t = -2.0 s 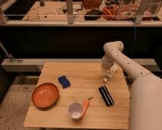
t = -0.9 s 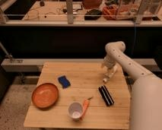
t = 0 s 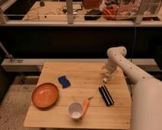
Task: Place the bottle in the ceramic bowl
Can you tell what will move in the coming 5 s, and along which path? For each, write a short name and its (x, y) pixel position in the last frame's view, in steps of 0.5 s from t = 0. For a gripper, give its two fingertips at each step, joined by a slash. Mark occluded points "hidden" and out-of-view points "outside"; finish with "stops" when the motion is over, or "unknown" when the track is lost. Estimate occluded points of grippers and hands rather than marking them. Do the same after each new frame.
small white bottle: (111, 73) (111, 73) (111, 73) (110, 73) (109, 72) (107, 71) (104, 70) (99, 69) (94, 69) (89, 68) (84, 68)
robot's right gripper: (111, 79)/(101, 69) (111, 81)/(102, 70) (110, 80)/(102, 72) (107, 78)/(104, 75) (105, 75)/(104, 74) (103, 73)/(102, 73) (101, 72)/(100, 72) (97, 72)/(96, 71) (91, 71)/(90, 70) (87, 70)/(86, 70) (83, 70)/(82, 69)

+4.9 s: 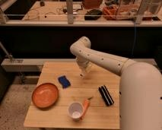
small white bottle: (85, 68) (80, 69) (76, 69) (73, 70) (70, 71) (67, 71) (65, 72) (62, 73) (61, 73) (59, 75) (58, 77)
robot's right gripper: (83, 70)/(82, 69) (77, 70)/(76, 70) (75, 71)/(74, 71) (72, 72)/(71, 71) (69, 72)/(67, 71) (67, 73)/(63, 71) (64, 74)/(59, 72) (60, 73)/(59, 73) (58, 74)/(56, 74) (56, 76)/(55, 76) (55, 78)/(53, 77)

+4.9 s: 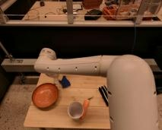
small white bottle: (58, 76) (57, 78) (56, 80) (54, 81) (54, 82) (54, 83) (54, 84) (53, 84) (52, 85) (51, 85) (50, 85)
robot's right gripper: (55, 77)/(54, 77) (54, 79)/(52, 78) (52, 80)/(51, 80) (51, 81)/(49, 81) (51, 82)/(49, 82) (51, 83)/(48, 83) (51, 84)/(47, 84) (51, 85)/(47, 85) (50, 86)/(46, 85) (49, 86)/(45, 86) (47, 86)/(45, 86)

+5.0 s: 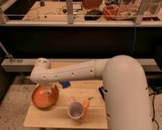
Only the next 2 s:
robot's right gripper: (47, 86)/(45, 86) (46, 86)/(44, 86) (46, 87)/(42, 87) (47, 87)/(40, 87) (47, 87)/(39, 88)

